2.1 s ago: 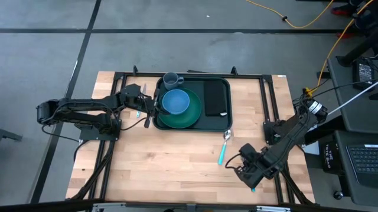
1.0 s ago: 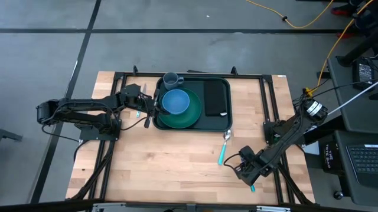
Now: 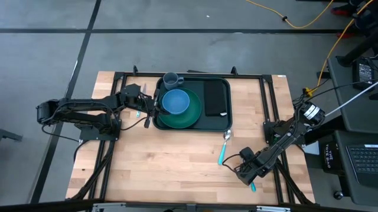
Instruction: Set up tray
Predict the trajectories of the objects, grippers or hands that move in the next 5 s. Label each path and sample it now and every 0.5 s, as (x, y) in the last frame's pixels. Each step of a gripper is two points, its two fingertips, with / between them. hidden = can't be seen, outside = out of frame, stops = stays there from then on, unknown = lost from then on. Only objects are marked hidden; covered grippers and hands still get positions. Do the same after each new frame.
fork with teal handle: (247, 173) (247, 173) (247, 174) (247, 174) hidden hidden hidden hidden hidden hidden (216, 105)
robot's left gripper: (170, 114)/(170, 114) (170, 114)/(170, 114) (170, 114)/(170, 114) (170, 114)/(170, 114) (170, 112)/(170, 112) (167, 102)/(167, 102) (164, 97)/(164, 97) (162, 96)/(162, 96) (161, 91)/(161, 91) stops
robot's right gripper: (246, 169)/(251, 166) (246, 168)/(250, 166) (246, 167)/(247, 166) (246, 166)/(247, 166) (241, 161)/(241, 161) (233, 150)/(233, 149) (232, 129)/(232, 129) (222, 119)/(222, 119) (218, 111)/(219, 111) (215, 107)/(215, 106) (215, 96)/(215, 96)

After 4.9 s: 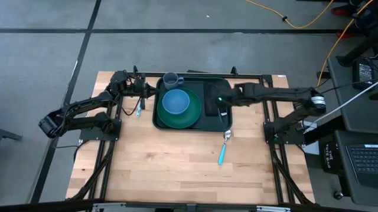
fork with teal handle: (217, 107) (214, 97) stops

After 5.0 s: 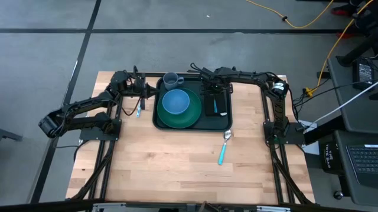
robot's right gripper: (214, 94)/(215, 94) (214, 94)/(215, 94) (214, 93)/(215, 93) (214, 95)/(215, 95) (215, 96)/(216, 96) (213, 97)/(217, 97) (210, 93)/(215, 92) (211, 87)/(216, 85) (214, 109)/(219, 107) (214, 129)/(219, 128) (223, 142)/(228, 142)

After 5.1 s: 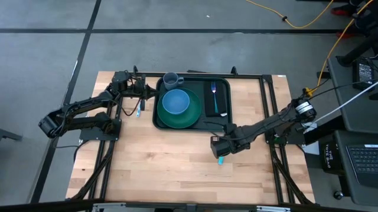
spoon with teal handle: (224, 147) (224, 147) (224, 147) (227, 147) (229, 148) (229, 149) (229, 150) (229, 152) (231, 160) (234, 176) (234, 176)
robot's right gripper: (223, 144)/(229, 144) (224, 147)/(230, 147) (223, 146)/(228, 147) (228, 148)/(233, 148) (230, 147)/(235, 147) (230, 145)/(233, 144) (229, 146)/(232, 146) (230, 146)/(231, 146) (227, 141)/(228, 141) (230, 143)/(231, 143) (228, 158)/(228, 158)

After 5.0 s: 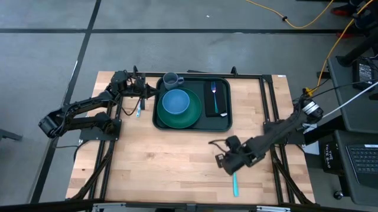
spoon with teal handle: (234, 176) hidden hidden hidden (234, 176) (234, 176) (233, 176) (233, 176) (228, 168) hidden (213, 129)
robot's right gripper: (228, 158)/(228, 158) (236, 175)/(236, 175) (234, 174)/(237, 172) (233, 174)/(239, 172) (233, 175)/(239, 173) (233, 174)/(238, 173) (233, 175)/(238, 174) (233, 174)/(234, 173) (231, 168)/(232, 168) (220, 152)/(221, 151) (206, 139)/(207, 138)

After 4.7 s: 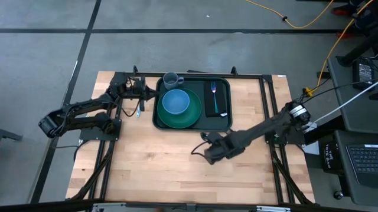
spoon with teal handle: hidden (213, 129) (210, 118) (209, 105) (209, 100) stops
robot's right gripper: (214, 146)/(215, 145) (205, 135)/(206, 133) (205, 121)/(206, 120) (206, 103)/(208, 102) (209, 94)/(211, 94) (205, 96)/(207, 96) (209, 96)/(210, 96) stops

